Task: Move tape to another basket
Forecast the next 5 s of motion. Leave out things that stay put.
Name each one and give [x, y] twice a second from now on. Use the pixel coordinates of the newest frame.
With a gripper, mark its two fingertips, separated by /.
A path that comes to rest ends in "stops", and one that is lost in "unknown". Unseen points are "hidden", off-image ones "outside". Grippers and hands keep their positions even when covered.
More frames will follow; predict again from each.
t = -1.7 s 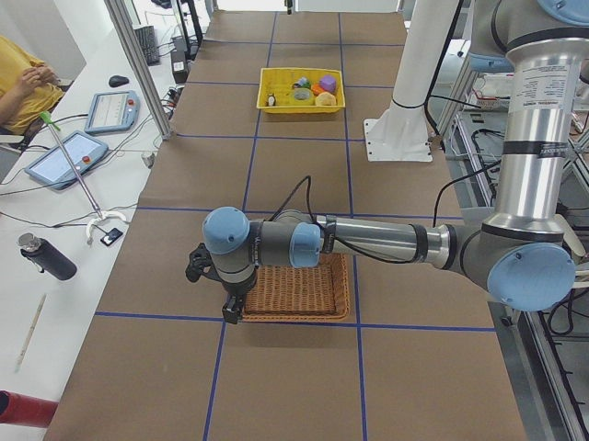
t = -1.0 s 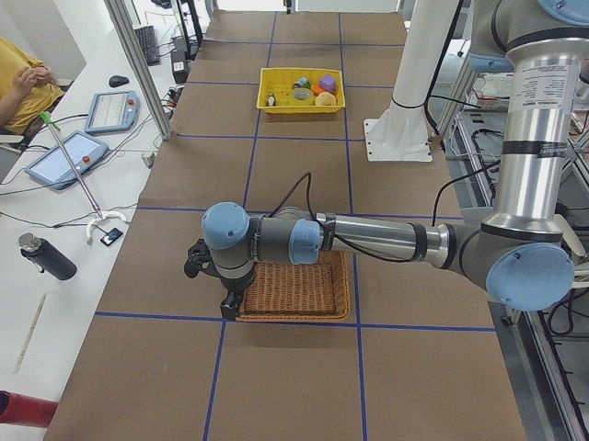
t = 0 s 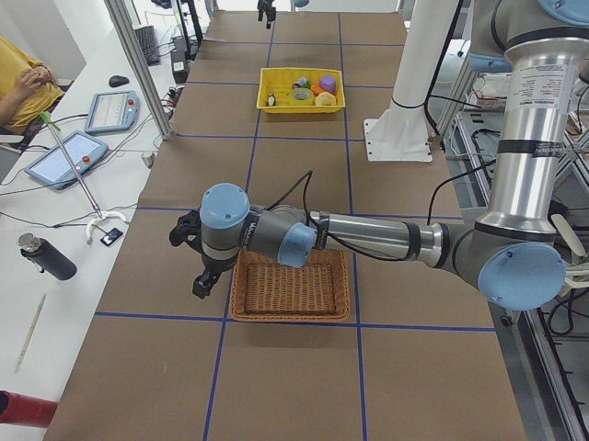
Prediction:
yellow tape roll: [302, 96] [302, 96] [302, 96] [301, 96] [299, 96] [289, 87] [275, 76] [272, 80] [275, 94] [278, 104] [281, 110]
robot's left gripper: [206, 293]/[227, 265] [203, 295]/[225, 268] [202, 294]/[225, 267] [202, 294]/[225, 268] [202, 295]/[225, 268] [202, 296]/[225, 269] [199, 291]/[223, 265] [194, 270]/[217, 246] [203, 224]/[222, 199] [225, 171]/[239, 147] [255, 143]/[268, 120]
robot's right gripper: [265, 36]/[258, 29] [273, 62]/[265, 56] [288, 88]/[279, 81] [298, 98]/[290, 91] [296, 99]/[293, 96] [284, 88]/[282, 87] [268, 72]/[267, 71] [264, 77]/[263, 76] [270, 92]/[269, 91] [276, 106]/[275, 105] [278, 112]/[277, 110]

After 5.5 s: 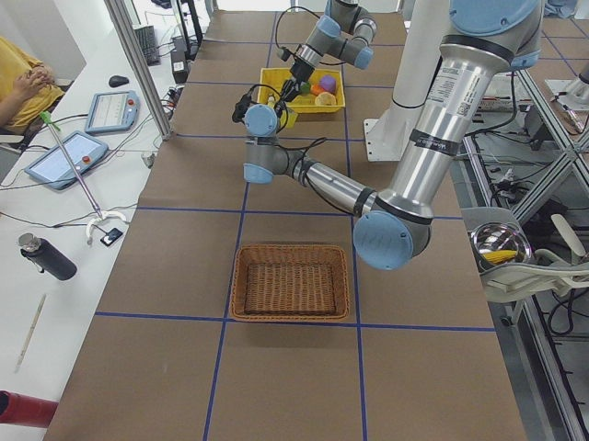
yellow tape roll: [283, 116] [282, 117] [282, 117] [282, 117] [282, 116] [281, 116] [278, 119] [275, 122] [273, 154] [272, 191] [277, 223]
robot's left gripper: [265, 138]/[278, 116] [269, 130]/[281, 107] [274, 127]/[285, 105] [274, 126]/[286, 104] [277, 123]/[284, 108] [277, 122]/[283, 109] [276, 124]/[282, 111] [278, 131]/[283, 117] [272, 160]/[277, 145] [270, 199]/[272, 183] [275, 233]/[274, 216]
robot's right gripper: [277, 111]/[276, 110] [276, 112]/[275, 110] [275, 111]/[274, 110] [276, 111]/[275, 110] [277, 111]/[275, 109] [282, 106]/[277, 101] [282, 98]/[277, 94] [262, 86]/[261, 80] [249, 62]/[248, 52] [252, 37]/[247, 27] [264, 15]/[260, 6]

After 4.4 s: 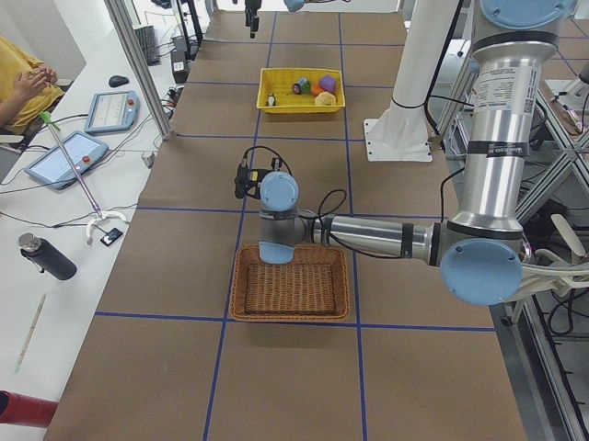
yellow tape roll: [271, 182] [276, 215] [281, 247] [286, 266] [290, 269] [295, 265] stops
robot's left gripper: [270, 188]/[273, 172] [273, 225]/[273, 207] [283, 260]/[281, 243] [288, 278]/[286, 261] [292, 294]/[292, 274] [293, 309]/[294, 279] [271, 305]/[274, 273] [235, 294]/[243, 261] [199, 294]/[220, 265] [156, 322]/[186, 300] [142, 357]/[173, 334]
robot's right gripper: [250, 44]/[246, 34] [260, 20]/[255, 11] [277, 9]/[274, 1] [284, 9]/[281, 1] stops

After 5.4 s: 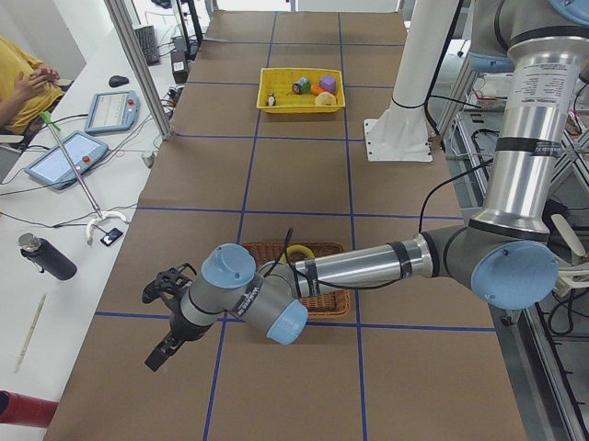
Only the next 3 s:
robot's left gripper: [153, 366]/[181, 338] [198, 361]/[216, 327] [224, 343]/[234, 308] [226, 343]/[237, 307] [222, 338]/[234, 303] stops

